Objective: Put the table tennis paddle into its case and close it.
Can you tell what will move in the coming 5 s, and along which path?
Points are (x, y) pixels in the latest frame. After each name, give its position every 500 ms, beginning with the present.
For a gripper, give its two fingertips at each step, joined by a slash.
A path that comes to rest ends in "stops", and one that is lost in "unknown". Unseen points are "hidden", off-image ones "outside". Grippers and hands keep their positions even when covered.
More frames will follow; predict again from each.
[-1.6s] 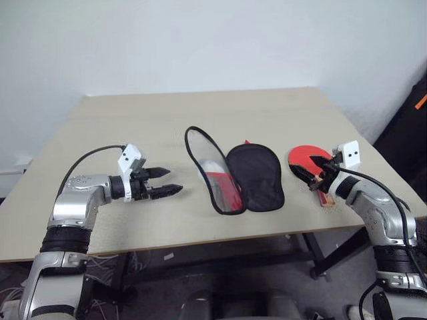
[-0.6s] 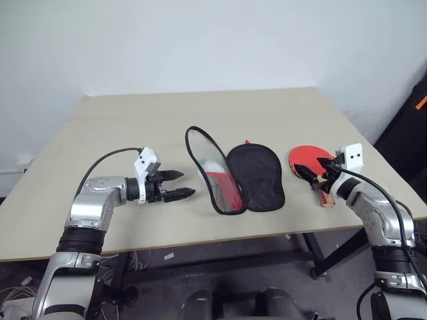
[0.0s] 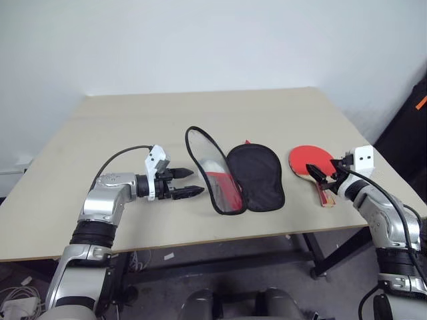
red table tennis paddle: (313, 168) (313, 168) (313, 168) (313, 166) (313, 161) (294, 150) (264, 150) (253, 163) stops
black and red paddle case with clear lid: (236, 175) (236, 175) (236, 175) (236, 175) (236, 175) (236, 175) (236, 175) (236, 175) (238, 174) (237, 174) (247, 174)
white and blue plush zipper charm: (211, 172) (211, 172) (211, 172) (211, 172) (211, 172) (211, 172) (211, 172) (211, 172) (210, 172) (211, 171) (222, 162)
left gripper: (194, 172)/(205, 189) (194, 170)/(204, 188) (195, 167)/(203, 186) (193, 170)/(202, 190) (193, 176)/(203, 195) (196, 177)/(206, 196) (199, 178)/(210, 197) (200, 179)/(211, 199) (202, 180)/(214, 199) (203, 180)/(214, 200) (226, 177)/(236, 198)
right gripper: (306, 164)/(330, 160) (308, 171)/(329, 168) (310, 178)/(329, 176) (310, 179)/(325, 177) (310, 178)/(321, 176) (292, 169)/(301, 167) (262, 167)/(271, 165) (253, 178)/(262, 175) (250, 181)/(259, 178) (250, 163)/(265, 163) (285, 104)/(295, 107)

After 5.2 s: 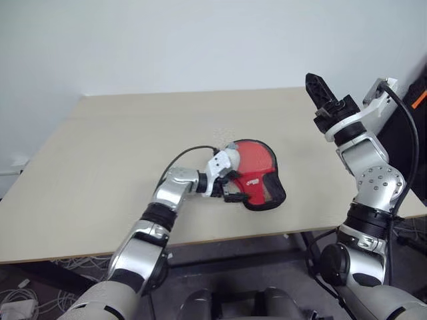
red table tennis paddle: (254, 166) (253, 166) (253, 166) (254, 166) (256, 166) (255, 165) (258, 173) (265, 186) (268, 192) (261, 189) (260, 190)
black and red paddle case with clear lid: (255, 173) (255, 173) (254, 173) (255, 173) (258, 173) (257, 172) (259, 180) (266, 193) (269, 199) (262, 197) (261, 197)
white and blue plush zipper charm: (229, 157) (223, 161) (217, 164) (213, 167) (213, 168) (212, 169) (213, 173) (218, 179) (218, 180) (213, 176) (213, 179)
left gripper: (241, 175)/(251, 197) (244, 177)/(249, 192) (247, 179)/(247, 186) (253, 181)/(249, 185) (262, 180)/(255, 186) (256, 181)/(252, 186) (257, 193)/(253, 197) (264, 210)/(260, 213) (264, 216)/(261, 218) (248, 203)/(247, 207) (225, 170)/(232, 179)
right gripper: (308, 73)/(314, 76) (296, 94)/(302, 96) (284, 114)/(290, 115) (277, 127)/(283, 129) (277, 129)/(283, 131) (279, 131)/(284, 133) (278, 132)/(284, 133) (277, 132)/(283, 133) (270, 140)/(281, 142) (257, 155)/(276, 156) (243, 168)/(261, 164)

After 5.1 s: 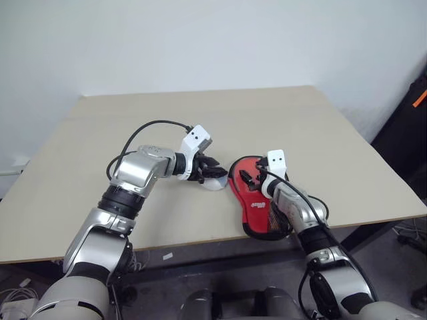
white and blue plush zipper charm: (213, 179) (213, 179) (211, 179) (209, 181) (208, 181) (209, 181) (212, 173) (220, 165) hidden hidden hidden
left gripper: (220, 163)/(229, 173) (218, 169)/(227, 180) (215, 172)/(224, 184) (211, 175)/(220, 188) (209, 176)/(216, 187) (209, 174)/(213, 179) (214, 165)/(216, 169) (223, 156)/(226, 160) (232, 152)/(234, 156) (240, 150)/(242, 154) (247, 149)/(249, 153)

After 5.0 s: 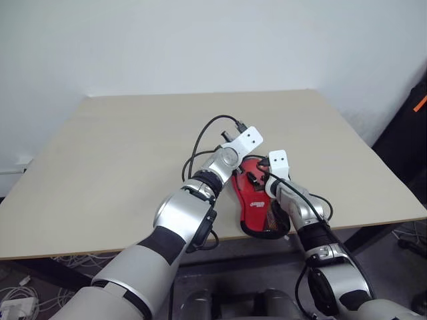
left gripper: (247, 149)/(249, 153) (255, 150)/(257, 156) (247, 151)/(253, 165) (249, 169)/(257, 189) (267, 191)/(273, 211) (269, 191)/(277, 211) (265, 189)/(274, 207) (271, 193)/(278, 212) (274, 197)/(280, 215) stops
right gripper: (247, 173)/(262, 167) (245, 173)/(260, 167) (252, 169)/(268, 165) (258, 162)/(276, 159) (248, 140)/(268, 139) (224, 152)/(243, 145) (214, 155)/(234, 146) (202, 149)/(220, 140) (205, 164)/(218, 153) (208, 162)/(220, 153) (213, 141)/(225, 135)

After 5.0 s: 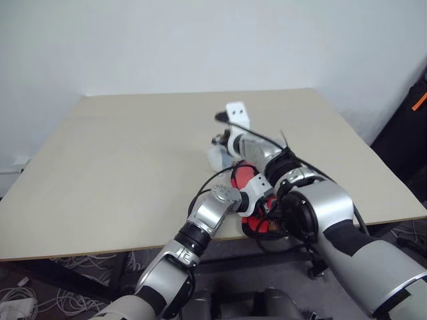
red table tennis paddle: (261, 189) (261, 189) (261, 189) (261, 189) (261, 189) (260, 190) (259, 191) (262, 192) (267, 192) (272, 192) (277, 191)
black and red paddle case with clear lid: (261, 197) (261, 197) (261, 197) (261, 197) (261, 197) (260, 198) (259, 198) (261, 199) (265, 199) (270, 200) (275, 199)
white and blue plush zipper charm: (220, 159) (217, 161) (217, 161) (216, 160) (216, 160) (230, 154) (245, 147) (255, 142) (266, 136) (279, 138) (278, 132)
left gripper: (274, 197)/(280, 215) (276, 195)/(281, 213) (274, 197)/(280, 215) (274, 198)/(280, 216) (274, 198)/(280, 216) (272, 197)/(279, 215) (271, 196)/(279, 214) (266, 197)/(275, 215) (260, 200)/(269, 217) (262, 197)/(272, 215) (274, 183)/(285, 201)
right gripper: (213, 141)/(225, 135) (222, 135)/(233, 127) (205, 161)/(220, 152) (209, 165)/(219, 156) (211, 162)/(218, 157) (228, 154)/(234, 150) (246, 146)/(251, 143) (256, 141)/(261, 138) (265, 136)/(270, 133) (279, 137)/(284, 134) (278, 131)/(284, 128)

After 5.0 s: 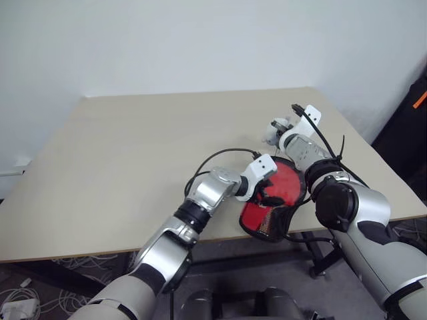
white and blue plush zipper charm: (278, 132) (278, 132) (296, 143) (304, 146) (315, 155) (326, 164) (327, 186) (331, 188) (328, 189) (326, 191) (324, 192)
left gripper: (274, 183)/(285, 201) (286, 189)/(294, 205) (276, 188)/(286, 206) (271, 188)/(282, 206) (269, 189)/(281, 206) stops
right gripper: (278, 131)/(284, 128) (279, 131)/(284, 128) (298, 141)/(303, 138) (307, 146)/(312, 142) (319, 157)/(323, 153) (330, 168)/(334, 164) (330, 189)/(334, 185) (344, 157)/(357, 157) (332, 171)/(341, 169) (320, 184)/(326, 182) (314, 193)/(318, 191)

